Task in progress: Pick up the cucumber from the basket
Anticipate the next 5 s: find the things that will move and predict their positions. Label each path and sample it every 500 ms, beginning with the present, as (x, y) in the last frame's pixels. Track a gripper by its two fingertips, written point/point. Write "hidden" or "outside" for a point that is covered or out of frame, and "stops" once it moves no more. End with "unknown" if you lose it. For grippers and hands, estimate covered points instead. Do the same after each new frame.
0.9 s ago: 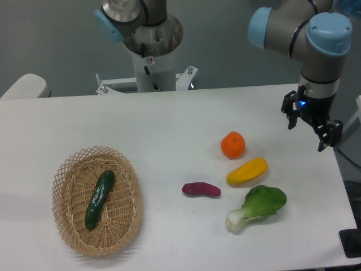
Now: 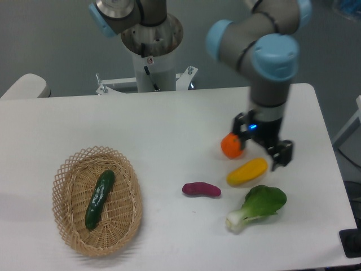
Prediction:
green cucumber: (99, 199) (99, 199) (99, 199) (99, 199) (101, 200) (103, 203) (106, 206) (136, 205) (209, 187) (262, 169) (268, 168)
gripper: (276, 166)/(246, 148) (206, 179)/(173, 170) (139, 181)/(107, 174) (116, 189)/(87, 180) (114, 193)/(86, 183) (106, 193)/(97, 190) (104, 197)/(97, 194) (142, 195)/(134, 193) (215, 180)/(207, 176) (275, 163)/(267, 159) (280, 164)/(273, 160)

